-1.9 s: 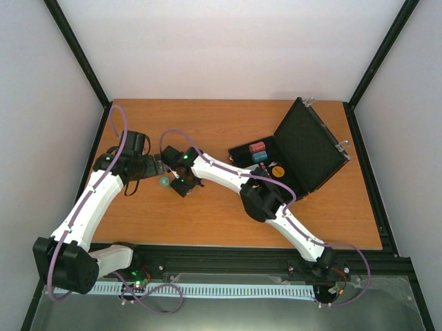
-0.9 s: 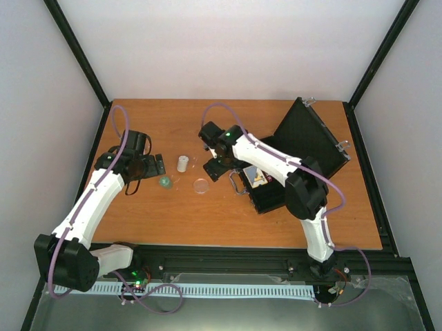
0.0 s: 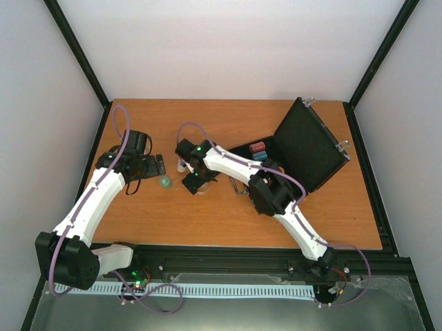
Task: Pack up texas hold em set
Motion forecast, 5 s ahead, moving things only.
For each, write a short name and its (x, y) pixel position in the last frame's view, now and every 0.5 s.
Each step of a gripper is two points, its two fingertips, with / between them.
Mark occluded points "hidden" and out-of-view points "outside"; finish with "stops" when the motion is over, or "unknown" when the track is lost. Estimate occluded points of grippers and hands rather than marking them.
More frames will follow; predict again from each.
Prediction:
clear round dealer button: (201, 186) (200, 188) (212, 172) (233, 169) (257, 170) (277, 170) stops
robot's right gripper: (193, 191)/(211, 177) (193, 191)/(204, 181) (202, 178)/(214, 169) (246, 170)/(261, 165) (264, 170)/(278, 167) (269, 170)/(284, 167) (267, 170)/(286, 166) (261, 161)/(281, 158) (253, 162)/(272, 160) (248, 168)/(266, 168) (249, 171)/(268, 171)

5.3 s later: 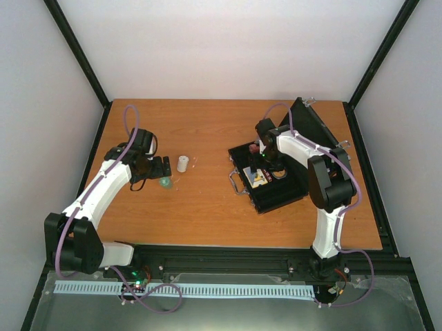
green poker chip stack: (165, 182) (165, 182) (165, 182) (165, 182) (165, 182) hidden (201, 173) (245, 185) (280, 186) (286, 179) (286, 174)
robot's left gripper: (144, 175)/(169, 170) (145, 175)/(170, 170) (149, 176)/(173, 172) (157, 179)/(175, 176) (160, 184)/(174, 182) (166, 184)/(174, 182) (199, 173)/(205, 172) (249, 183)/(255, 184) (278, 187)/(284, 188) (281, 183)/(296, 183) (266, 181)/(284, 184)
robot's right gripper: (252, 172)/(271, 171) (249, 164)/(268, 163) (249, 151)/(268, 150) (250, 152)/(270, 151) (250, 152)/(270, 151) (252, 154)/(272, 153) (271, 151)/(292, 152) (285, 142)/(306, 146) (288, 144)/(308, 148) (289, 147)/(310, 150) (286, 158)/(306, 161)

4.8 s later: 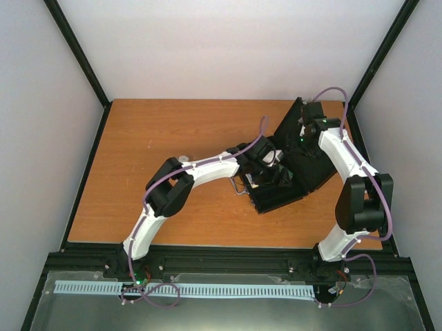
green poker chip stack: (286, 174) (286, 173) (286, 173) (288, 174) (286, 175) (288, 187) (281, 185) (277, 185) stops
robot's left gripper: (274, 184)/(292, 186) (239, 163)/(258, 167) (204, 160)/(224, 160) (191, 160)/(211, 158) (187, 159)/(206, 156) (187, 159)/(206, 156) (188, 159)/(207, 156) (188, 159)/(207, 157) (188, 159)/(207, 157) (179, 160)/(200, 157) (171, 165)/(192, 164)
robot's right gripper: (288, 150)/(309, 154) (280, 166)/(299, 169) (276, 169)/(294, 168) (282, 170)/(292, 169) (284, 164)/(293, 167) (289, 182)/(295, 190) (284, 179)/(288, 187) (280, 174)/(287, 189) (275, 160)/(289, 177) (258, 167)/(277, 178) (256, 168)/(276, 176)

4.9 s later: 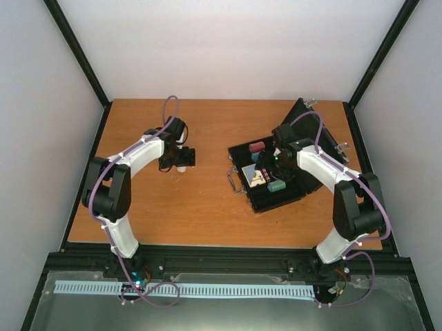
white poker chip stack: (182, 163) (182, 163) (187, 165) (191, 167) (203, 172) (234, 182) (265, 189) (284, 190) stops
robot's left gripper: (171, 164)/(193, 163) (177, 163)/(187, 163) (182, 164)/(190, 163) (187, 162)/(195, 161) (199, 169)/(206, 167) (231, 180)/(238, 180) (264, 188)/(271, 188) (279, 189)/(297, 185) (265, 188)/(286, 189) (208, 183)/(231, 182) (201, 172)/(224, 172)
robot's right gripper: (256, 168)/(276, 177) (256, 169)/(277, 177) (256, 175)/(276, 181) (247, 187)/(267, 191) (254, 180)/(275, 183) (270, 149)/(294, 156) (281, 156)/(306, 164) (288, 161)/(314, 169) (280, 170)/(306, 176) (278, 173)/(301, 179) (279, 190)/(302, 193)

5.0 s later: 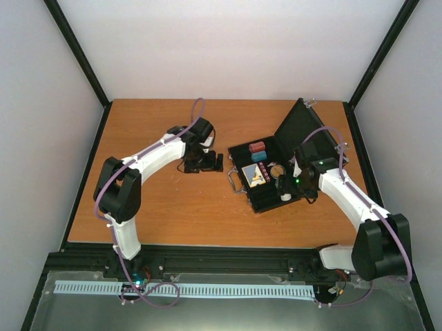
robot's right gripper: (279, 191)/(302, 193) (280, 189)/(298, 190) (281, 186)/(290, 188) (279, 188)/(287, 193) (285, 187)/(297, 198) (274, 180)/(297, 191) (253, 191)/(278, 192) (257, 195)/(282, 194) (250, 171)/(276, 168) (285, 116)/(315, 118) (309, 127)/(338, 130)

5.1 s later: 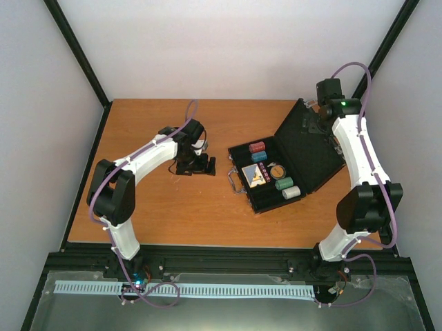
black poker case with hinged lid: (289, 157) (287, 157) (271, 165) (267, 174) stops
robot's left gripper: (192, 174)/(214, 174) (191, 175)/(214, 175) (192, 176)/(214, 176) (192, 176)/(214, 176) (202, 158)/(216, 154) (223, 151)/(223, 151) (228, 152)/(228, 152) (227, 157)/(227, 157) (227, 163)/(227, 163) (226, 164)/(226, 164) (223, 158)/(223, 158)
robot's right gripper: (310, 129)/(339, 132) (300, 130)/(327, 133) (259, 145)/(282, 148) (252, 151)/(274, 154) (268, 168)/(268, 168) (270, 173)/(270, 173) (270, 172)/(270, 172) (270, 173)/(270, 173) (270, 173)/(270, 173) (270, 173)/(270, 173) (271, 154)/(271, 154)

